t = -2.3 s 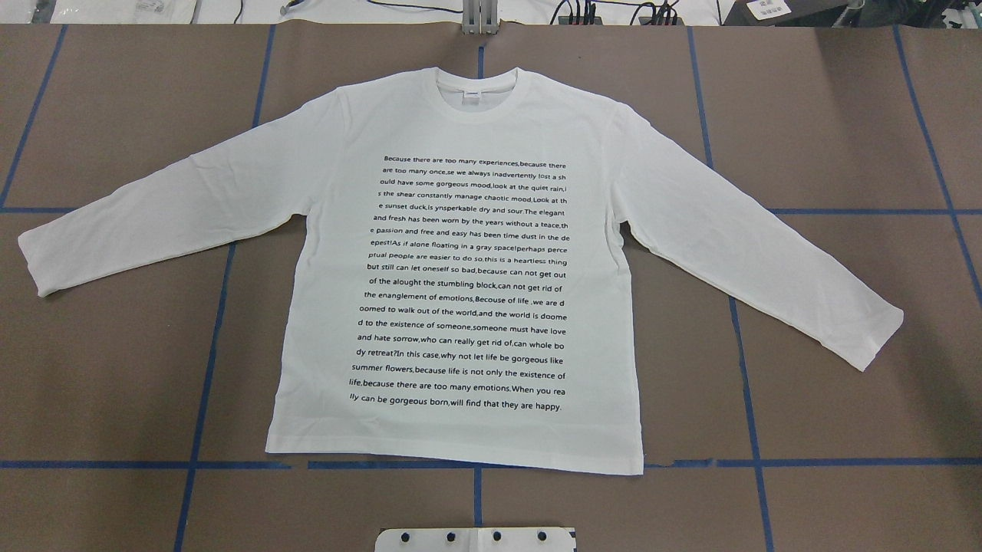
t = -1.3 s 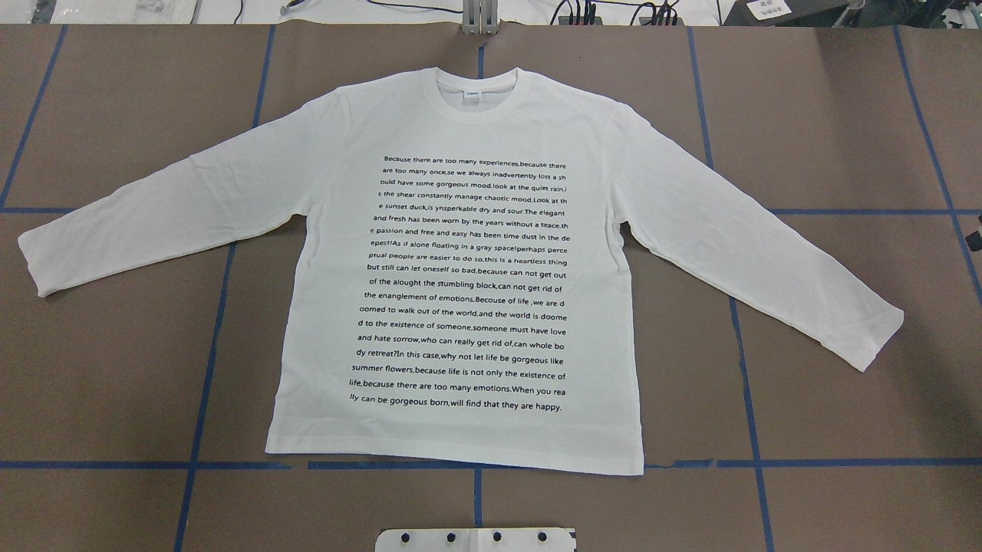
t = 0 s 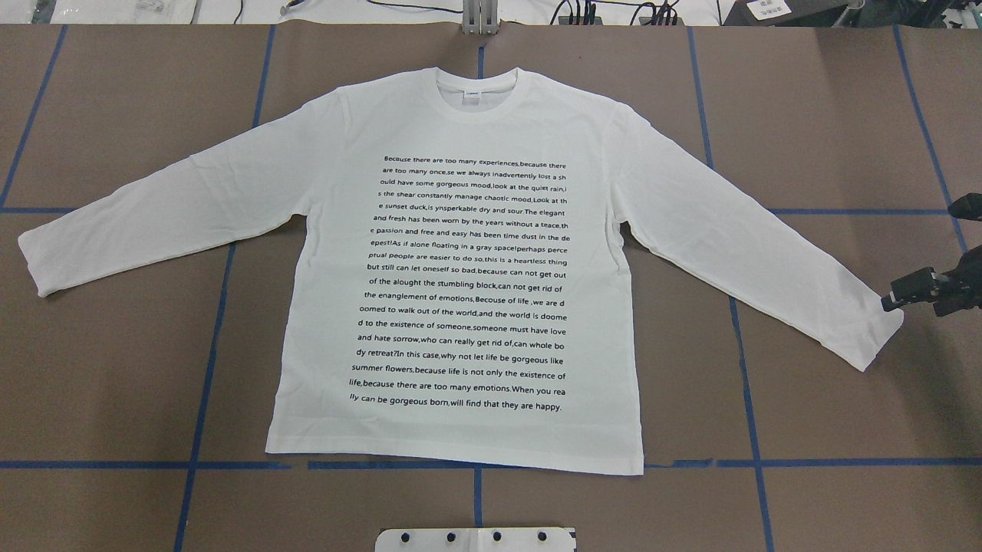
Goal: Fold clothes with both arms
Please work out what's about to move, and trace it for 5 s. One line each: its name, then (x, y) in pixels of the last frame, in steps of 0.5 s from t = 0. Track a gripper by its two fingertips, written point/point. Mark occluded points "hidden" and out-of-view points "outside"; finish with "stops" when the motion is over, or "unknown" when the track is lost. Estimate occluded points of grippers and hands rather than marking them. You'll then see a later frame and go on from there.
white long-sleeve printed shirt: (463, 264) (463, 264) (463, 264) (463, 264) (463, 264) (463, 264) (462, 264) (455, 263) (440, 263) (428, 264) (426, 266)
robot's right gripper: (885, 306)/(935, 311) (887, 306)/(934, 319) (886, 309)/(916, 318) (883, 310)/(912, 318) (881, 310)/(909, 318) (889, 316)/(898, 318) (882, 307)/(883, 307) (782, 248)/(783, 248) (600, 148)/(601, 149) (432, 102)/(433, 103) (348, 171)/(349, 172)

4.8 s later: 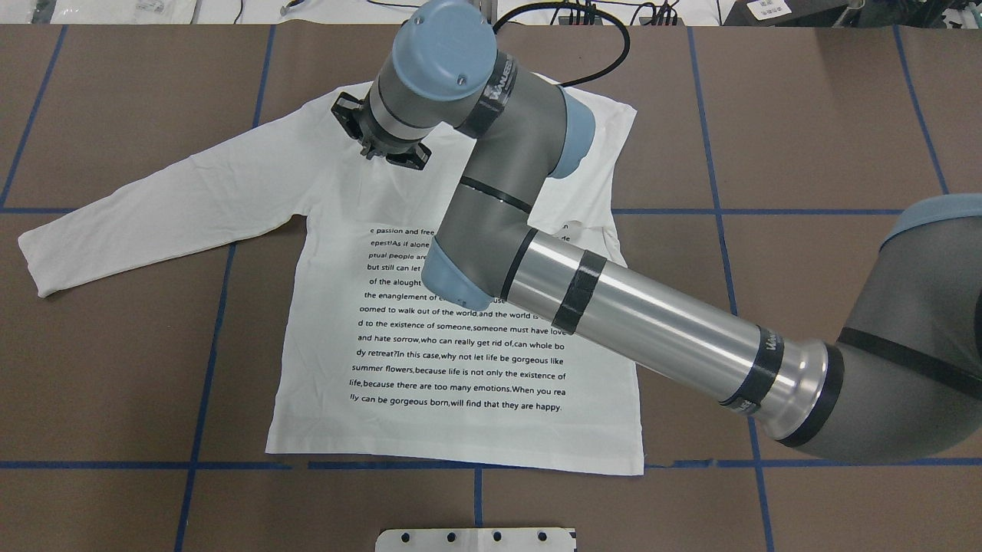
robot's left gripper: outside outside outside outside outside outside outside (3, 224)/(50, 229) (5, 236)/(47, 241) (8, 242)/(45, 246) (11, 246)/(47, 250)
robot's right gripper: (367, 152)/(368, 152) (325, 181)/(326, 181) (321, 180)/(322, 181) (317, 163)/(319, 164) (298, 139)/(323, 154) (280, 104)/(334, 146) (432, 123)/(479, 166) (545, 145)/(592, 184) (562, 153)/(609, 190) stops

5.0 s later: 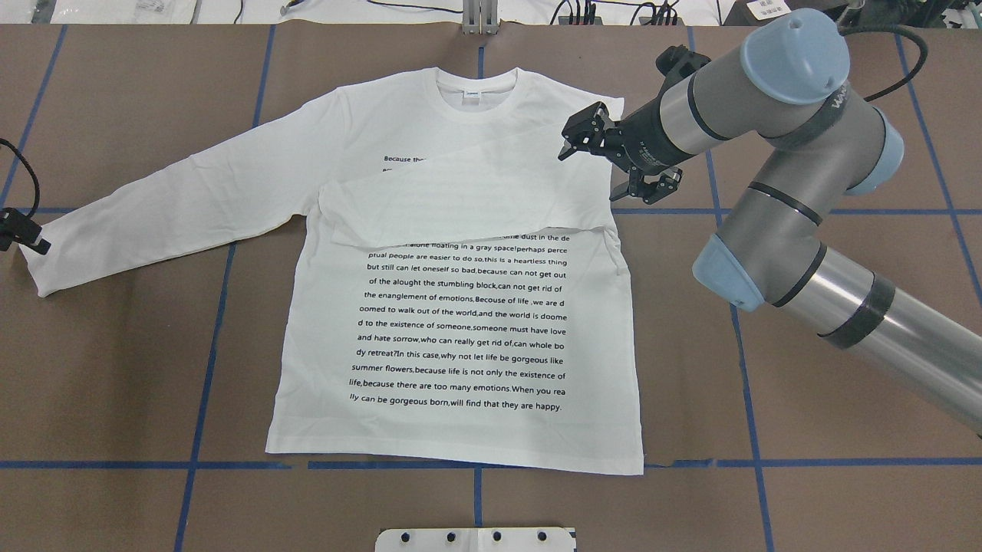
white long-sleeve printed shirt: (425, 267) (425, 267) (425, 267) (426, 266) (437, 267) (455, 271) (465, 276) stops
robot's left gripper: (11, 246)/(47, 250) (13, 250)/(44, 253) (22, 252)/(39, 254) (52, 226)/(52, 226) (156, 184)/(156, 184) (392, 194)/(392, 194) (556, 189)/(556, 189) (591, 224)/(592, 224) (592, 234)/(603, 231) (572, 237)/(623, 222) (500, 237)/(548, 224)
robot's right gripper: (563, 157)/(610, 194) (562, 157)/(609, 194) (562, 156)/(609, 193) (566, 157)/(612, 195) (603, 162)/(650, 198) (670, 179)/(718, 207) (742, 186)/(792, 207) (759, 182)/(808, 203) (762, 183)/(812, 204) (750, 185)/(800, 208) (670, 227)/(719, 256)

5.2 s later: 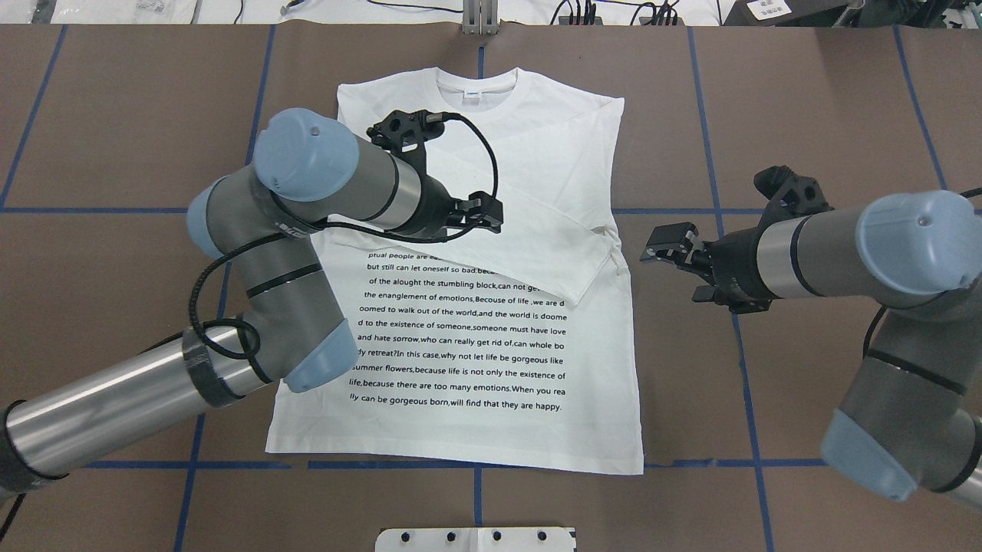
robot's left gripper: (446, 235)/(495, 227) (352, 245)/(400, 243) (337, 251)/(386, 248) (336, 250)/(386, 248) (336, 250)/(385, 248) (332, 251)/(382, 249) (328, 272)/(378, 266) (275, 387)/(328, 374) (253, 451)/(302, 435) (258, 454)/(301, 441) (268, 452)/(294, 443)
robot's right gripper: (642, 263)/(690, 298) (599, 388)/(652, 429) (598, 467)/(645, 509) (611, 459)/(654, 496) (618, 452)/(655, 484) (632, 464)/(637, 468) (633, 458)/(634, 459) stops

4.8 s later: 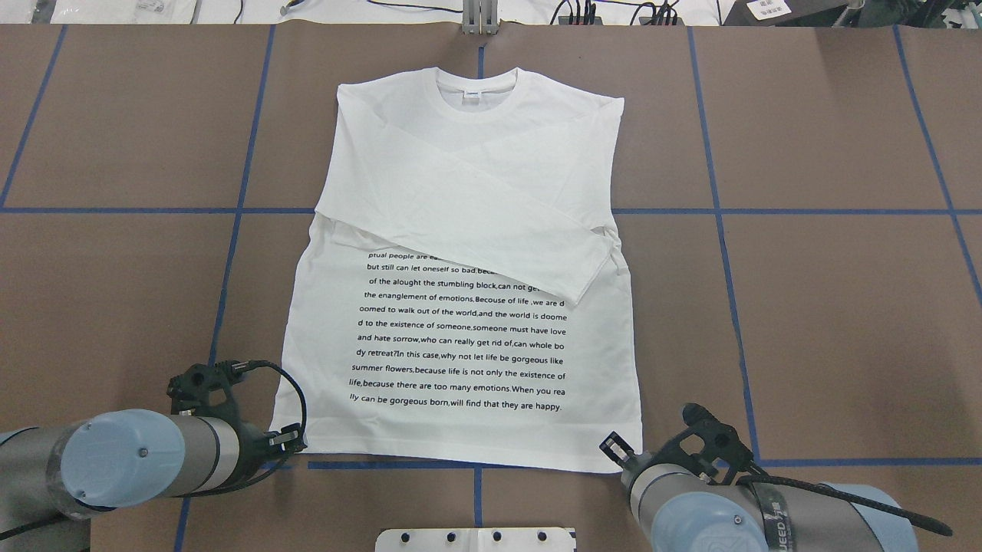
white long-sleeve printed shirt: (465, 276) (465, 276) (465, 276) (469, 281) (481, 311) (483, 297) (481, 267) (480, 235) (479, 204) (480, 197) (480, 193)
robot's left gripper: (265, 453)/(300, 442) (266, 452)/(289, 444) (277, 449)/(278, 449) (296, 462)/(296, 462) (311, 504)/(311, 504) (312, 465)/(312, 464) (329, 299)/(329, 299) (332, 162)/(332, 162) (327, 107)/(328, 107) (331, 110)/(331, 110) (336, 107)/(336, 107)
robot's right gripper: (631, 460)/(632, 461) (632, 458)/(633, 459) (632, 457)/(633, 458) (639, 467)/(640, 469) (673, 499)/(674, 500) (673, 444)/(674, 445) (642, 293)/(643, 294) (640, 175)/(641, 176) (636, 127)/(637, 128) stops

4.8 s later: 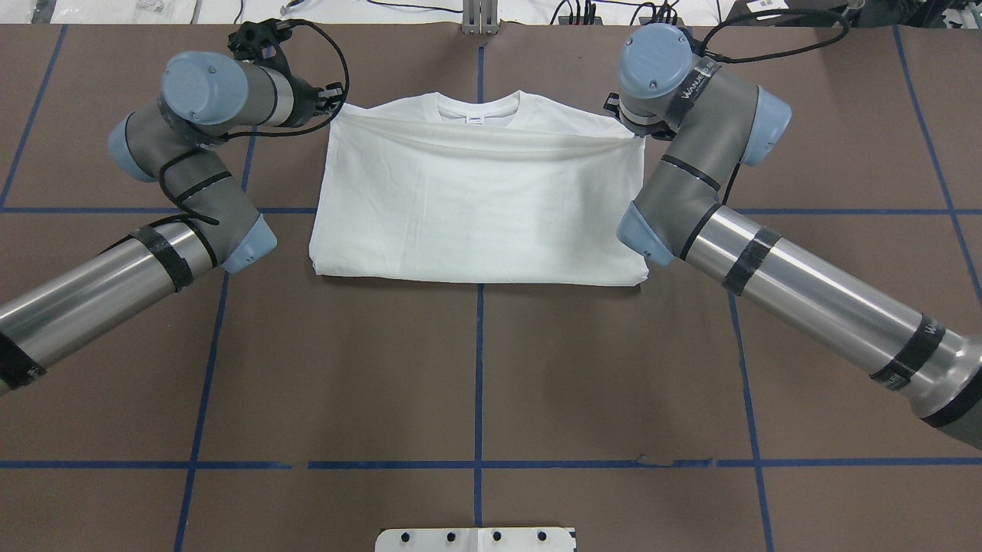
white long-sleeve printed shirt: (480, 193) (480, 193) (480, 193) (480, 193) (480, 193) (480, 193) (480, 193) (481, 194) (493, 206) (523, 246) (551, 307)
robot's left gripper: (335, 108)/(335, 108) (331, 108)/(338, 106) (313, 106)/(334, 99) (317, 97)/(340, 89) (312, 96)/(338, 88) (310, 96)/(337, 87) (305, 99)/(331, 90) (304, 99)/(330, 91) (304, 100)/(330, 91) (320, 108)/(345, 98) (291, 183)/(325, 163)
robot's right gripper: (641, 131)/(642, 132) (628, 123)/(641, 129) (623, 116)/(645, 128) (638, 181)/(664, 202) (631, 230)/(663, 259) (626, 238)/(657, 269) (630, 254)/(660, 285) (633, 268)/(648, 284) (635, 288)/(636, 289) (661, 385)/(662, 386) (666, 541)/(668, 542)

